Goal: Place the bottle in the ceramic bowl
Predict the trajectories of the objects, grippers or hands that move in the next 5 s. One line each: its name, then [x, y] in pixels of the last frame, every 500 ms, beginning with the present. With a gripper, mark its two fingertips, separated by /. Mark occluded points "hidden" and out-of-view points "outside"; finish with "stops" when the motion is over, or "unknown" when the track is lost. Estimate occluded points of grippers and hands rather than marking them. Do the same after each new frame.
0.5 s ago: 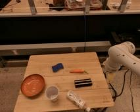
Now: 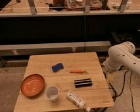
robot's right gripper: [108, 81]/[104, 65] [108, 81]/[104, 65] [108, 81]/[104, 65] [104, 85]/[100, 69] [100, 88]/[95, 72] [96, 91]/[91, 75] [92, 94]/[88, 78] [89, 96]/[84, 79] [87, 97]/[83, 81] [85, 99]/[81, 82] [83, 100]/[79, 83]

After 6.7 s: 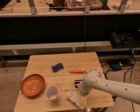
robot's right gripper: [80, 102]/[77, 86] [82, 102]/[82, 85] [82, 103]/[81, 86] [78, 106]/[77, 89] [75, 107]/[75, 90] [75, 107]/[75, 90] [75, 108]/[75, 91] [75, 108]/[75, 91] [76, 109]/[76, 92] [76, 109]/[76, 92] [77, 109]/[77, 92]

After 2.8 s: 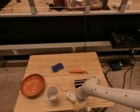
robot's right gripper: [75, 108]/[75, 91] [75, 108]/[75, 91] [75, 109]/[75, 92] [76, 109]/[76, 92] [77, 109]/[77, 92] [78, 109]/[77, 92] [78, 106]/[78, 94] [79, 106]/[79, 95] [80, 104]/[79, 97] [80, 104]/[80, 97] [81, 107]/[80, 94]

